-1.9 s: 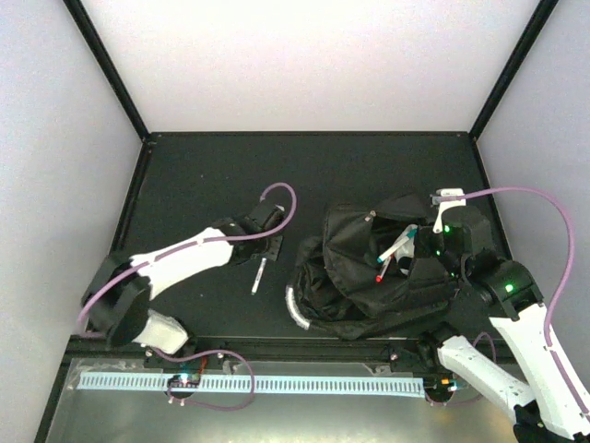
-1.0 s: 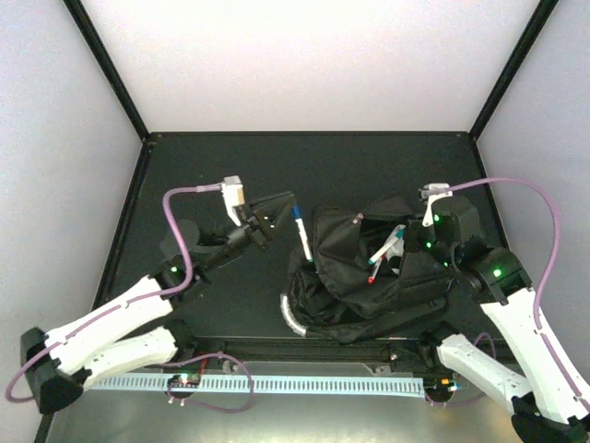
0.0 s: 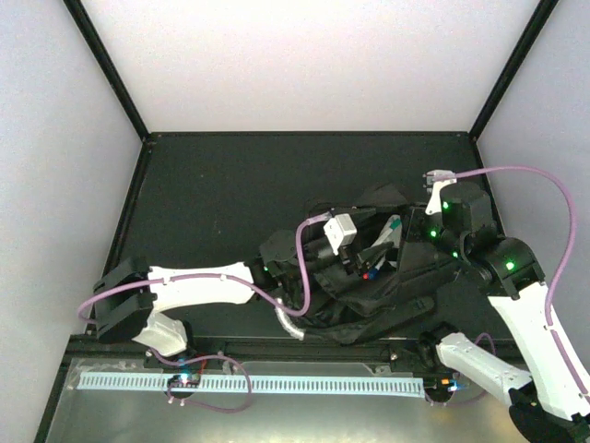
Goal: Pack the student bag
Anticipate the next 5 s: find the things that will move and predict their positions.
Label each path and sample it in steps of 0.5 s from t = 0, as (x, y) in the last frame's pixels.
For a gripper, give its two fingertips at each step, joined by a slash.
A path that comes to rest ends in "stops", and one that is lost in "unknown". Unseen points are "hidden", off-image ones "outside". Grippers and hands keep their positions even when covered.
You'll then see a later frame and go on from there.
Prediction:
black backpack: (365, 269) (362, 269) (360, 269) (357, 264) (350, 226) (340, 190) (341, 239) (343, 248) (347, 258) stops
white marker with blue cap: (379, 263) (376, 264) (375, 266) (370, 256) (381, 222) (399, 194) (381, 237) (368, 242) (357, 258) (348, 268) (348, 269)
white marker with green cap: (384, 235) (379, 241) (379, 244) (370, 240) (380, 203) (395, 169) (376, 226) (366, 231) (356, 244) (349, 253) (349, 254)
white marker with red cap: (373, 261) (370, 259) (370, 261) (365, 253) (378, 216) (396, 187) (378, 232) (364, 238) (354, 254) (346, 265) (346, 266)
left gripper: (376, 211)/(393, 245) (348, 218)/(361, 227) (309, 256)/(310, 264) (313, 249)/(313, 256) (324, 198)/(324, 203) (338, 154)/(339, 158) (319, 207)/(319, 211) (302, 222)/(301, 227) (296, 239)/(295, 246) (301, 264)/(298, 275) (313, 262)/(307, 276)
right gripper: (406, 224)/(406, 230) (405, 226)/(405, 231) (402, 227)/(402, 233) (388, 226)/(388, 231) (395, 198)/(395, 204) (408, 171)/(408, 177) (384, 207)/(384, 213) (379, 213)/(379, 218) (362, 228)/(362, 234) (349, 240)/(350, 246) (347, 247)/(349, 253)

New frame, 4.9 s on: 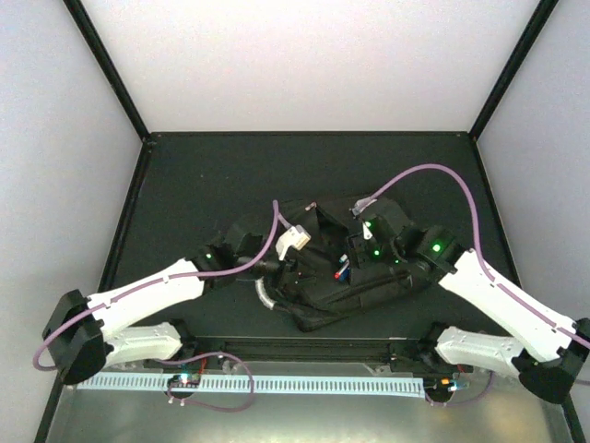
left gripper: (313, 262)/(307, 276) (316, 260)/(311, 275) (321, 254)/(318, 270) (326, 256)/(322, 269) (339, 275)/(332, 282) (344, 280)/(335, 287) (346, 271)/(338, 279) (347, 260)/(340, 270) (352, 251)/(346, 261) (342, 247)/(335, 257) (322, 232)/(317, 242)

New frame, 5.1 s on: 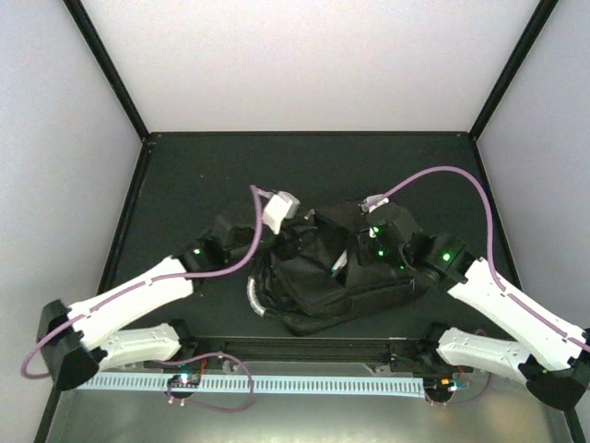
white marker with green cap: (343, 259) (334, 270) (334, 271) stops
left gripper: (316, 227)/(312, 237) (295, 217)/(294, 223) (283, 221)/(283, 226) (280, 223)/(280, 228) (278, 225)/(278, 230) stops
right gripper: (355, 246)/(356, 253) (324, 234)/(331, 250) (305, 227)/(312, 242) (299, 225)/(306, 240) (291, 223)/(300, 237) (289, 225)/(299, 239) (287, 228)/(298, 240) (295, 228)/(304, 237) (298, 225)/(305, 233) (293, 226)/(303, 237) (293, 229)/(304, 239)

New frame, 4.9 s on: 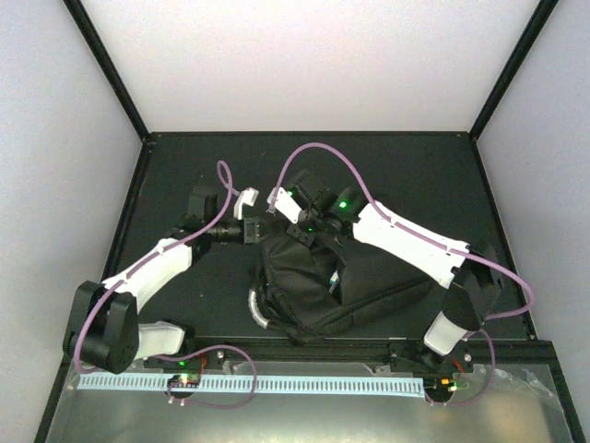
left gripper: (276, 228)/(276, 232) (276, 228)/(276, 232) (276, 228)/(276, 232) (276, 229)/(276, 232) (280, 226)/(280, 230) (284, 227)/(284, 231) (287, 230)/(287, 233) (285, 232)/(285, 235) (287, 231)/(287, 234) (290, 227)/(290, 231) (291, 227)/(291, 231)
right gripper: (291, 230)/(303, 240) (296, 228)/(307, 236) (295, 228)/(305, 236) (295, 230)/(303, 237) (299, 222)/(304, 231) (304, 222)/(309, 233) (310, 224)/(316, 237) (313, 230)/(316, 241) (304, 219)/(311, 234) (300, 221)/(306, 233) (309, 220)/(316, 233)

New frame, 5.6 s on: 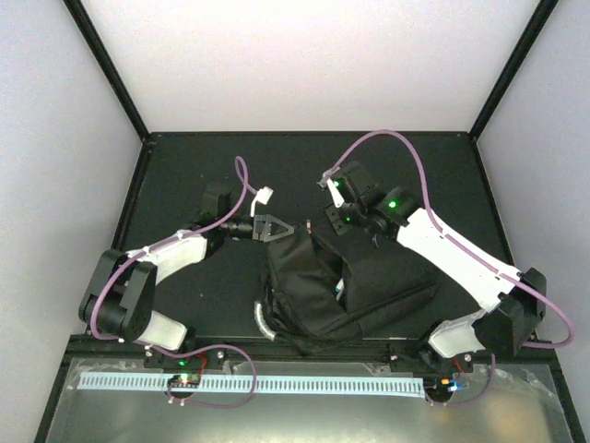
black backpack: (348, 279) (348, 279) (348, 279) (348, 279) (348, 279) (348, 279) (348, 279) (349, 279) (349, 279) (344, 272) (336, 261)
left gripper: (293, 229)/(293, 233) (294, 230)/(294, 234) (294, 231)/(294, 234) (294, 230)/(294, 234) (294, 230)/(294, 234) (295, 228)/(295, 232) (296, 227)/(296, 230) (298, 228)/(298, 231) (297, 227)/(297, 230) (295, 215)/(295, 218) (293, 200)/(293, 203)
right gripper: (327, 218)/(336, 233) (310, 216)/(316, 228) (307, 222)/(312, 231) (306, 223)/(310, 230) (308, 224)/(311, 230) (309, 223)/(312, 229) (310, 223)/(313, 228) (312, 225)/(315, 230) (316, 233)/(318, 239) (318, 247)/(320, 253) (320, 263)/(322, 267)

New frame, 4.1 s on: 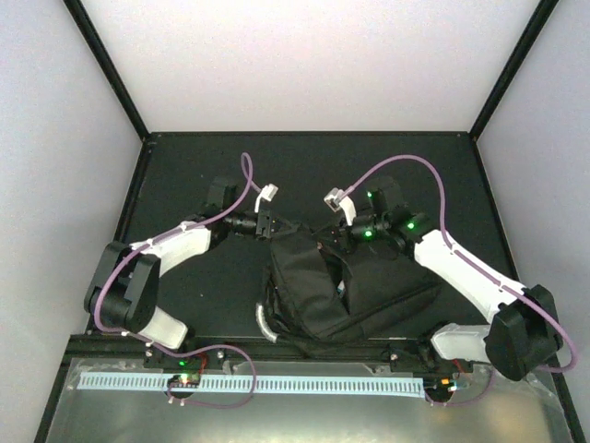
black backpack: (349, 280) (342, 269) (334, 259) (329, 256) (327, 254) (313, 247) (300, 250) (296, 249) (297, 240) (303, 228) (311, 226)
left gripper: (297, 226)/(297, 230) (295, 211)/(295, 215) (291, 198)/(291, 201) (285, 196)/(285, 200) (281, 195)/(281, 199) (262, 191)/(264, 196) (239, 209)/(242, 215) (233, 215)/(236, 222) (237, 216)/(240, 223) (262, 229)/(263, 236) (297, 249)/(297, 256)
right gripper: (317, 235)/(319, 242) (319, 251)/(320, 257) (319, 266)/(321, 271) (319, 273)/(321, 278) (323, 272)/(325, 277) (334, 261)/(337, 268) (336, 262)/(341, 272) (336, 271)/(340, 282) (337, 264)/(339, 274) (345, 227)/(345, 237) (349, 223)/(351, 234)

